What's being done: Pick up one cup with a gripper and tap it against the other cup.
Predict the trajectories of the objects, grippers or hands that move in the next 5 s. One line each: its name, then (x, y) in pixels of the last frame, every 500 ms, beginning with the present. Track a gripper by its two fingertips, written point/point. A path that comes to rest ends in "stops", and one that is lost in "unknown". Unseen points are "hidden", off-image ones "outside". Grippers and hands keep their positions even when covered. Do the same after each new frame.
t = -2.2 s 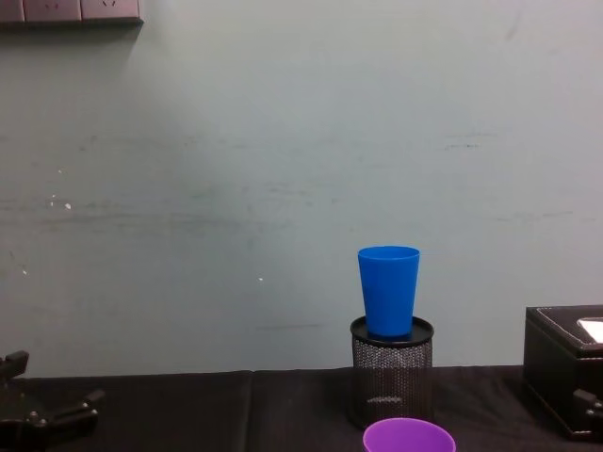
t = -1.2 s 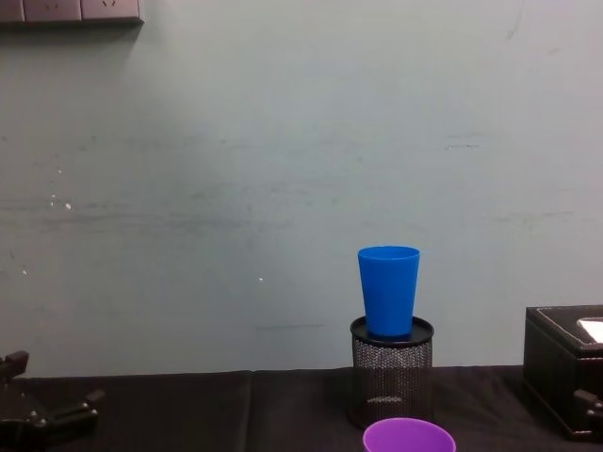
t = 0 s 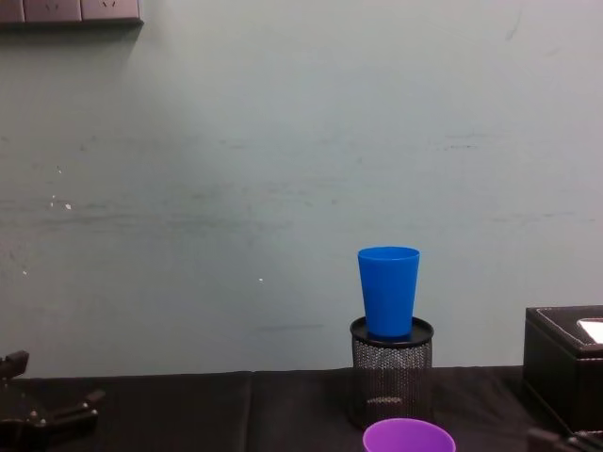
purple plastic cup: (409, 450) (409, 450) (409, 450) (409, 450) (409, 450) (410, 446) (419, 384) (423, 318) (422, 301) stops
right gripper: (462, 450)/(531, 437) (403, 450)/(471, 441) (373, 450)/(438, 427) (363, 450)/(427, 417) (364, 450)/(426, 418) (368, 450)/(423, 416) (378, 370)/(429, 336) (383, 286)/(431, 257) (382, 267)/(430, 240) stops

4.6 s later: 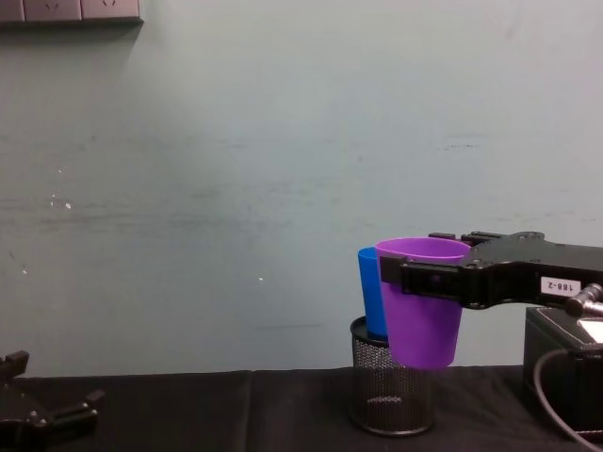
purple plastic cup: (423, 302) (423, 303) (423, 303) (423, 303) (423, 303) (423, 303) (419, 307) (412, 313) (405, 315) (400, 304) (396, 293)
right gripper: (383, 268)/(431, 241) (383, 269)/(431, 242) (383, 269)/(432, 242) (383, 269)/(432, 242) (383, 269)/(432, 242) (383, 269)/(432, 242) (380, 274)/(428, 248) (375, 282)/(421, 258) (370, 286)/(416, 264) (366, 276)/(411, 256) (363, 266)/(408, 248)

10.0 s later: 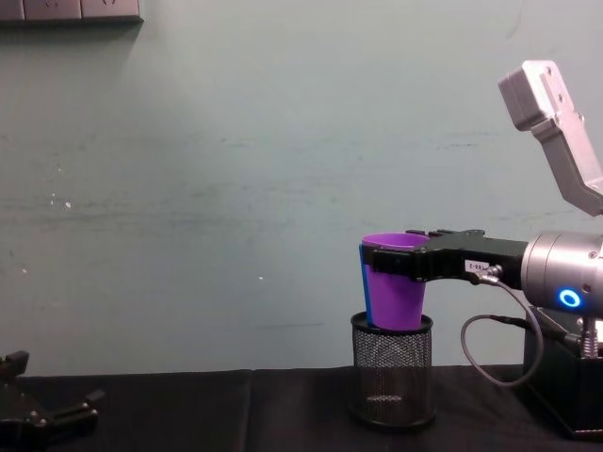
purple plastic cup: (396, 282) (396, 282) (396, 282) (396, 282) (396, 282) (396, 282) (406, 325) (421, 384) (435, 440) (436, 447) (437, 449)
right gripper: (365, 255)/(407, 237) (365, 255)/(407, 237) (365, 255)/(407, 237) (365, 255)/(407, 237) (365, 255)/(407, 237) (365, 255)/(407, 237) (370, 292)/(418, 270) (380, 359)/(433, 330) (391, 433)/(448, 399) (401, 429)/(465, 398) (428, 389)/(500, 363)

